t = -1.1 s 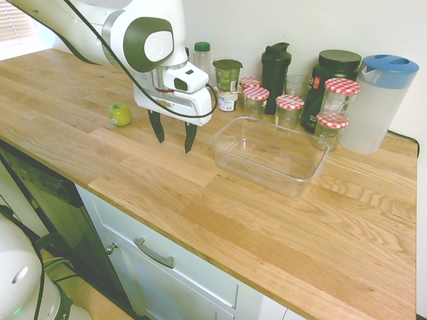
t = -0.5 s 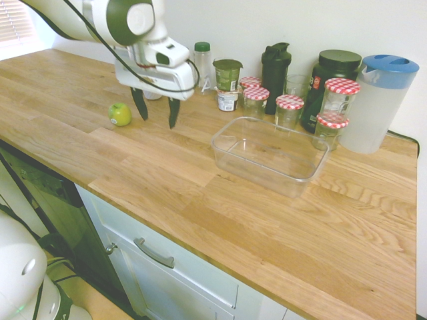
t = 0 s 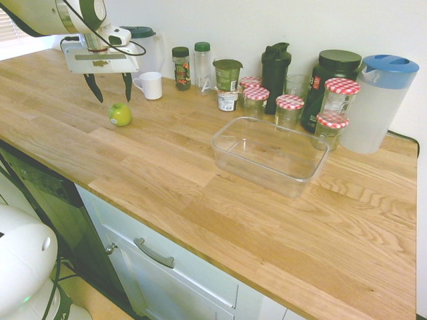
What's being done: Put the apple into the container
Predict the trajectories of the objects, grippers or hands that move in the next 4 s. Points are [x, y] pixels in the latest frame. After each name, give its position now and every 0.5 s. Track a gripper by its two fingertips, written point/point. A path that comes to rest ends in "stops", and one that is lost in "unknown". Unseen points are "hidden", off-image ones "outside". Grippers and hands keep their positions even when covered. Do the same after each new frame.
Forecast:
green apple: [120, 115] [120, 115] [120, 115] [122, 108] [133, 77] [187, 82] [235, 113] [253, 139] [254, 148]
gripper: [128, 98]/[103, 98] [133, 107]/[108, 109] [133, 115]/[108, 118] [134, 115]/[110, 118] [139, 86]/[119, 86] [202, 86]/[182, 83] [248, 120]/[225, 113] [265, 146]/[242, 137] [265, 155]/[244, 147]

